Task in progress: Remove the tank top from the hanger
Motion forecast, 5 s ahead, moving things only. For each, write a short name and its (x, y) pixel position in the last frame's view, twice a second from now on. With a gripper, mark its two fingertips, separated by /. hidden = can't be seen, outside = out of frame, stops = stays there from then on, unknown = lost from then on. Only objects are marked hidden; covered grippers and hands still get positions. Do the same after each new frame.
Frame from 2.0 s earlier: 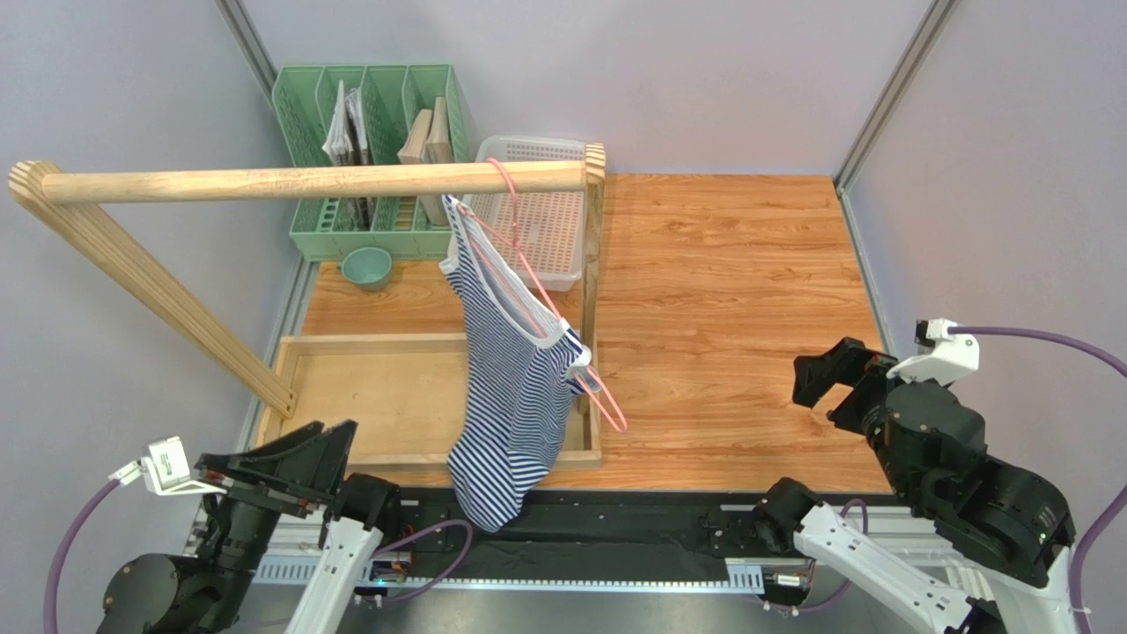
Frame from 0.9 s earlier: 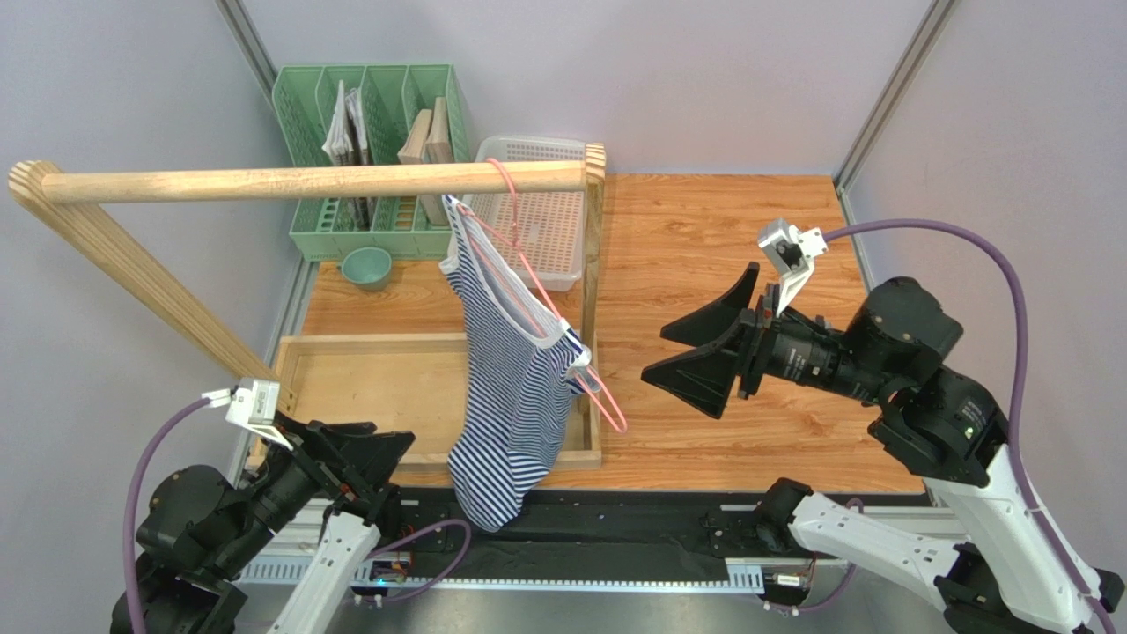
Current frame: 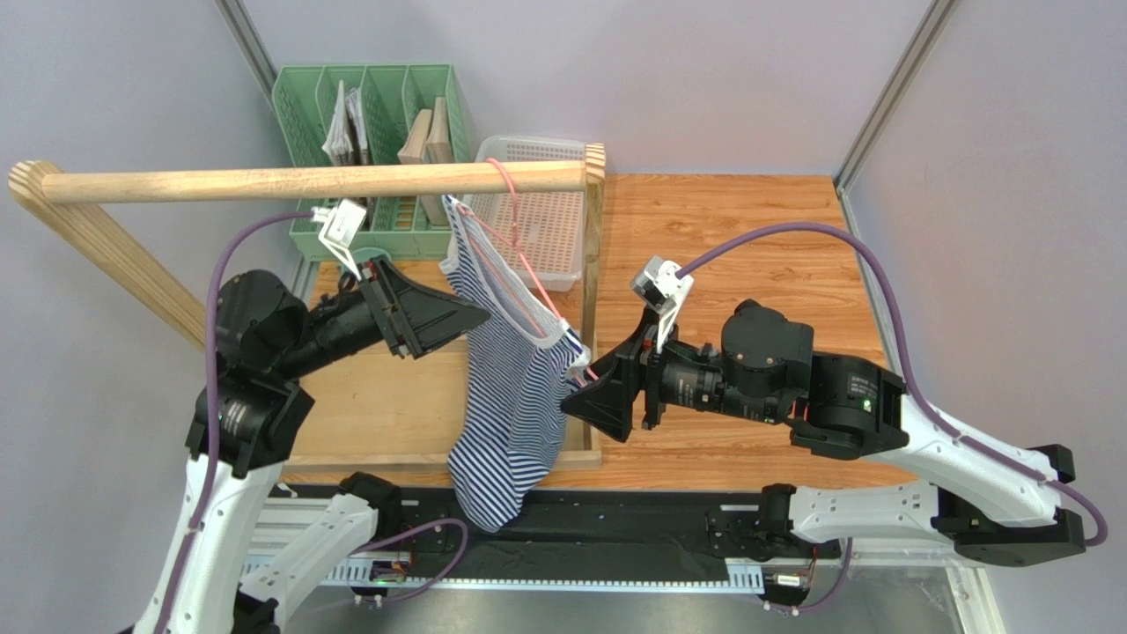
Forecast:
navy and white striped tank top: (512, 373) (520, 360) (521, 352) (519, 351) (488, 347) (474, 341) (466, 364) (463, 375) (466, 390) (463, 391) (454, 391)
pink wire hanger: (535, 296) (538, 267) (530, 254) (525, 254) (485, 261) (465, 254) (460, 281) (448, 287) (430, 289) (426, 292) (413, 300)
robot's left gripper: (481, 306)/(490, 310) (516, 277)/(528, 278) (493, 271)/(505, 274) (489, 285)/(499, 290) (460, 302)/(467, 310) (444, 318)/(451, 326) (446, 326)/(457, 336) (459, 318)/(479, 319) (450, 298)/(472, 286) (449, 283)/(453, 281) (440, 280)/(440, 280)
robot's right gripper: (562, 402)/(584, 371) (566, 397)/(585, 372) (561, 377)/(581, 358) (560, 352)/(569, 345) (556, 341)/(556, 341) (564, 324)/(564, 324) (559, 358)/(559, 358) (525, 351)/(525, 351) (507, 344)/(507, 344) (501, 357)/(501, 357) (504, 342)/(531, 330)

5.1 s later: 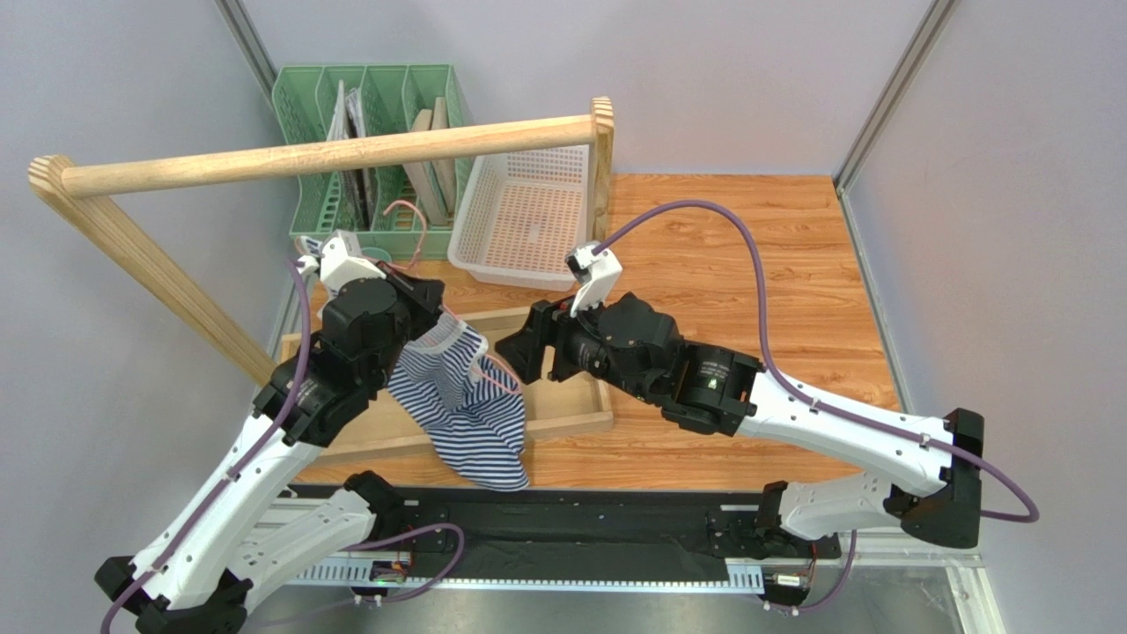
pink wire hanger: (410, 301) (389, 305) (370, 308) (371, 310) (374, 310) (380, 308) (384, 308) (392, 310) (409, 314) (424, 318) (451, 307)
robot's left gripper: (436, 282)/(436, 282) (419, 282)/(419, 282) (408, 287)/(408, 287) (410, 294)/(410, 294) (412, 298)/(412, 298) (407, 295)/(407, 295) (406, 287)/(406, 287) (418, 290)/(418, 290) (438, 292)/(438, 292) (452, 309)/(452, 309) (441, 326)/(458, 320)
robot's right gripper: (497, 344)/(533, 329) (457, 375)/(487, 366) (448, 368)/(472, 362) (458, 354)/(467, 352) (464, 350)/(464, 350) (510, 370)/(510, 370) (535, 387)/(535, 387) (527, 384)/(572, 372) (523, 419)/(552, 382) (498, 412)/(500, 409) (522, 393)/(522, 393)

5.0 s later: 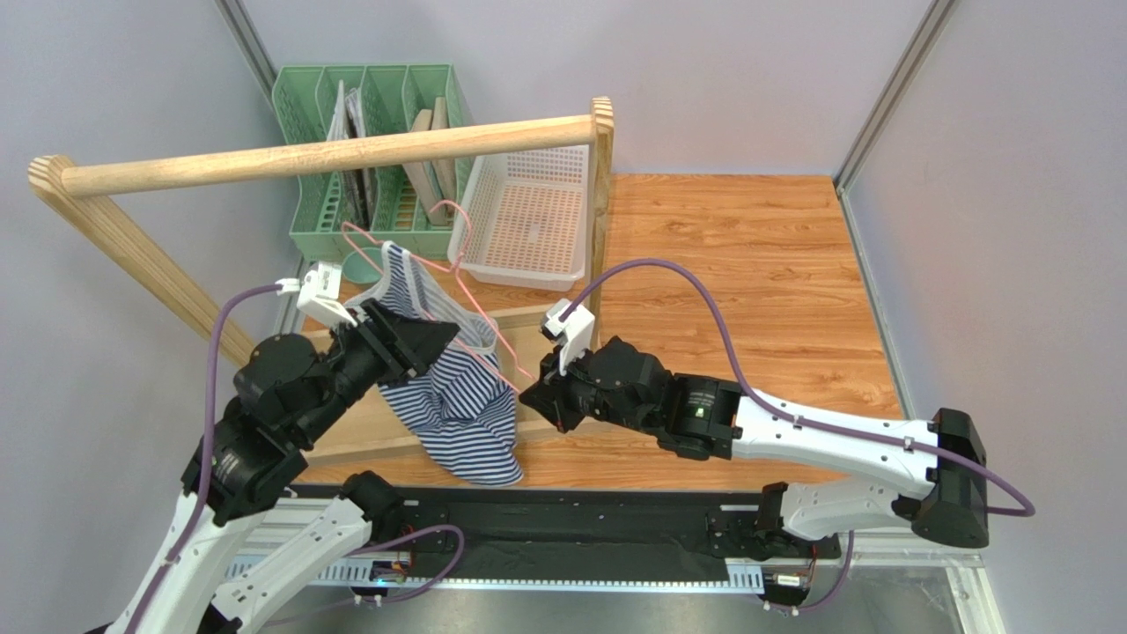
navy and white striped tank top: (446, 373) (446, 379) (446, 384) (446, 387) (447, 389) (447, 391) (449, 395) (451, 396) (453, 398) (459, 403) (463, 412)
pink wire hanger: (451, 306) (461, 313) (467, 320) (468, 327) (489, 339) (556, 305) (585, 219) (564, 227) (569, 225) (579, 241) (569, 236)
robot's left gripper: (439, 328)/(456, 323) (390, 331)/(426, 332) (395, 309)/(426, 310) (399, 300)/(412, 299) (400, 300)/(400, 300) (385, 305)/(385, 305) (394, 324)/(394, 324) (403, 327)/(403, 327) (416, 329)/(416, 329) (468, 359)/(468, 359) (444, 376)/(491, 362)
robot's right gripper: (524, 394)/(524, 394) (543, 412)/(543, 412) (544, 416)/(544, 416) (545, 425)/(545, 425) (588, 433)/(588, 433) (652, 422)/(652, 422) (658, 358)/(658, 358) (628, 346)/(628, 346) (627, 372)/(664, 356) (654, 411)/(697, 391) (629, 417)/(670, 396)

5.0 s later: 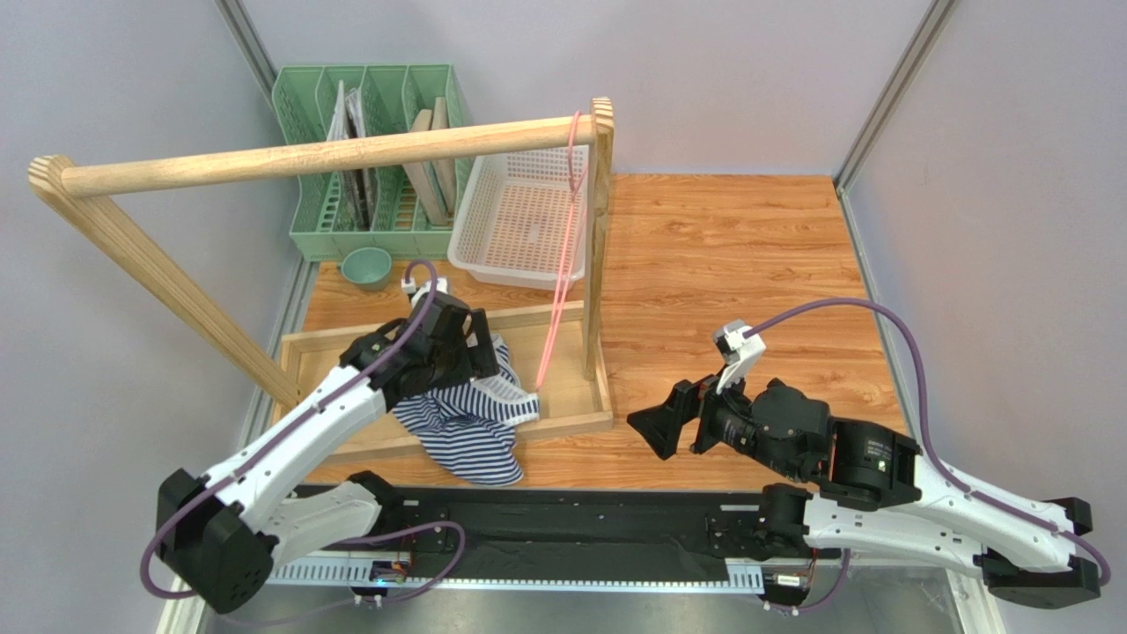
navy and white striped tank top: (463, 412) (461, 413) (466, 410) (479, 401) (487, 368) (503, 256) (515, 189) (530, 201) stops
robot's left gripper: (445, 377)/(493, 364) (448, 400)/(492, 380) (455, 405)/(471, 393) (477, 379)/(477, 379) (476, 319)/(476, 319) (493, 179)/(493, 179) (529, 110)/(529, 110) (552, 145)/(552, 145) (547, 200)/(547, 200) (519, 212)/(539, 188) (502, 267)/(521, 242)

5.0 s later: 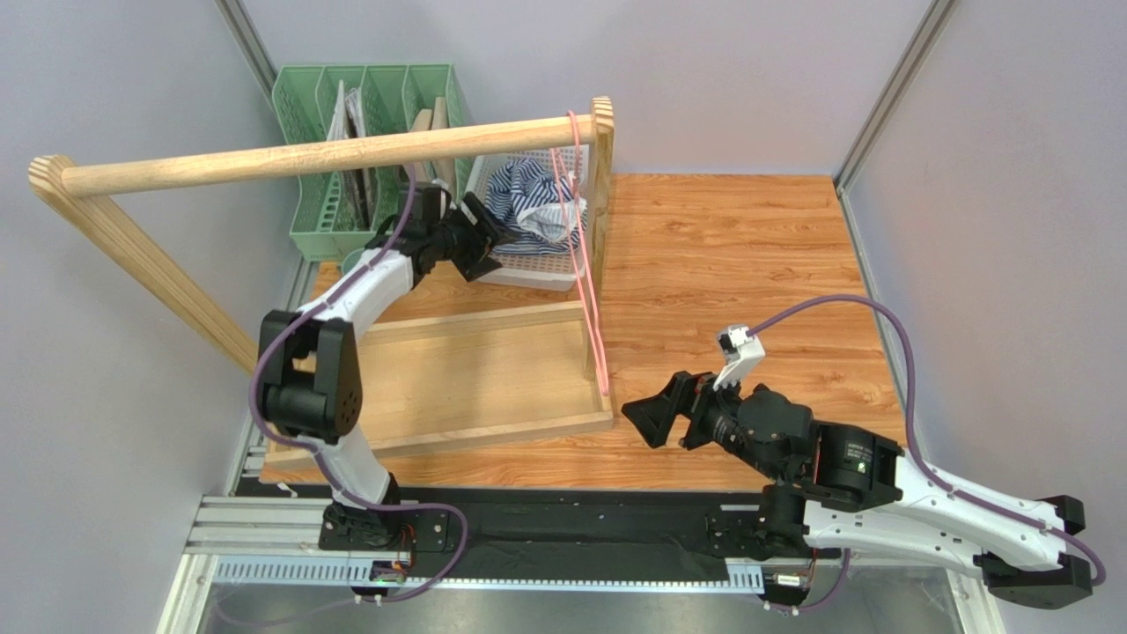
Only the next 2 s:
robot's left gripper: (502, 262)/(521, 237) (508, 352)/(527, 347) (497, 421)/(508, 429) (511, 437)/(519, 444) (512, 433)/(519, 442)
robot's right gripper: (624, 407)/(665, 397) (623, 417)/(656, 414) stops

